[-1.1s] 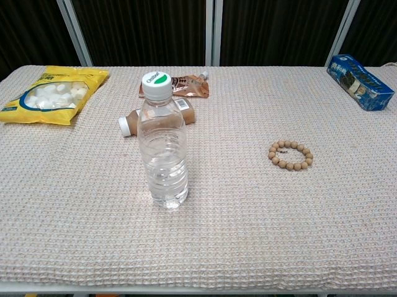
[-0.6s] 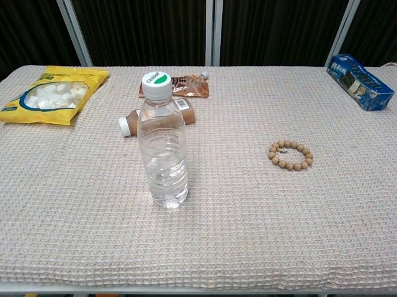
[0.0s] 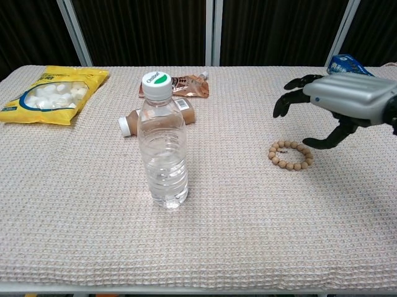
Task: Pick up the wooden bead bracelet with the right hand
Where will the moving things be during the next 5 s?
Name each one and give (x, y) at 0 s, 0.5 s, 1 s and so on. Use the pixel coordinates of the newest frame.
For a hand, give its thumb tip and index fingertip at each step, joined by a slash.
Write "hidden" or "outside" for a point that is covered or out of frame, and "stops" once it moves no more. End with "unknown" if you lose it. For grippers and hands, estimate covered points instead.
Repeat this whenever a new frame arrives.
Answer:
wooden bead bracelet: (290, 155) (290, 156) (291, 157) (297, 150) (315, 122) (349, 117) (341, 121) (332, 104) (324, 78) (313, 77) (311, 76)
right robot hand: (304, 141)/(275, 116) (287, 153)/(266, 137) (279, 158)/(263, 146) (289, 146)/(281, 142) (328, 108)/(321, 102) (355, 99)/(351, 91) (357, 91)/(345, 103) (348, 78)/(337, 89) (333, 57)/(330, 66) (376, 3)/(348, 54) (335, 38)/(327, 62)

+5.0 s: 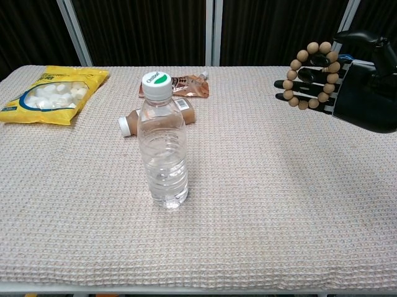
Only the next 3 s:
wooden bead bracelet: (311, 76) (317, 74) (324, 71) (319, 59) (312, 46) (312, 57) (294, 97)
right robot hand: (335, 38)/(327, 62) (337, 45)/(333, 62) (343, 43)/(342, 62) (337, 39)/(332, 51) (314, 28)/(313, 45) (303, 41)/(306, 56) (309, 100)/(304, 84)

